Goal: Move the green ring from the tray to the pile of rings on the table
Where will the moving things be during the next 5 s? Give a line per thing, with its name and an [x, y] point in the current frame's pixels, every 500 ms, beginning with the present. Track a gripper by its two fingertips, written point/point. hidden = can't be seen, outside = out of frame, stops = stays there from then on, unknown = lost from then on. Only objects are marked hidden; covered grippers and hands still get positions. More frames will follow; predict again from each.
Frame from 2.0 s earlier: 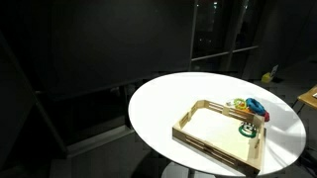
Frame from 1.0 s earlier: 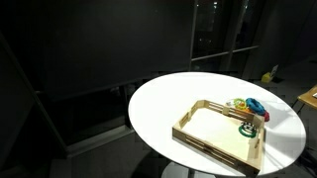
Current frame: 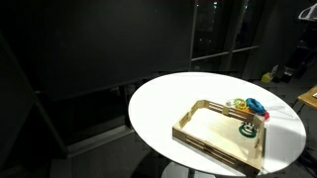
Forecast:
gripper: [296, 80]/[285, 84] [286, 96]/[276, 104] [285, 98]/[275, 107] [282, 98]/[272, 107] [268, 102]/[258, 112] [263, 110]/[253, 120] [260, 119]/[250, 129] [256, 124]/[246, 134] [254, 127]/[244, 137] [249, 129]/[245, 134] [246, 131]/[246, 132]

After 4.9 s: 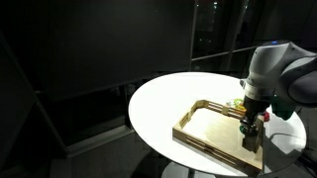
dark green ring: [249, 130] [249, 130] [248, 127] [248, 127] [248, 127] [248, 127] [247, 128] [245, 129] [242, 125] [237, 113] [240, 99]
black and white striped ring: [249, 127] [249, 127] [248, 124] [248, 124] [248, 124] [248, 124] [247, 125] [245, 126] [241, 125] [237, 124] [236, 125]
gripper: [246, 132]/[246, 132] [247, 128]/[243, 132] [249, 123]/[240, 133] [250, 123]/[240, 133] [251, 126]/[241, 136] [250, 127]/[241, 137] [248, 129]/[240, 138] [242, 133]/[240, 135] [239, 129]/[237, 130] [233, 116]/[231, 117] [235, 100]/[233, 101]

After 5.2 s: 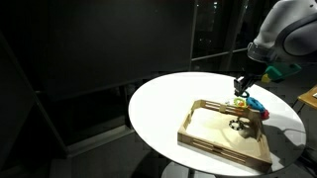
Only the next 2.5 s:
dark green ring: [242, 94] [252, 93] [256, 99] [257, 103] stops
gripper: [239, 95]/[237, 96] [249, 94]/[247, 95] [254, 101]/[249, 102] [259, 99]/[245, 104] [256, 99]/[242, 103] [275, 93]/[260, 99]

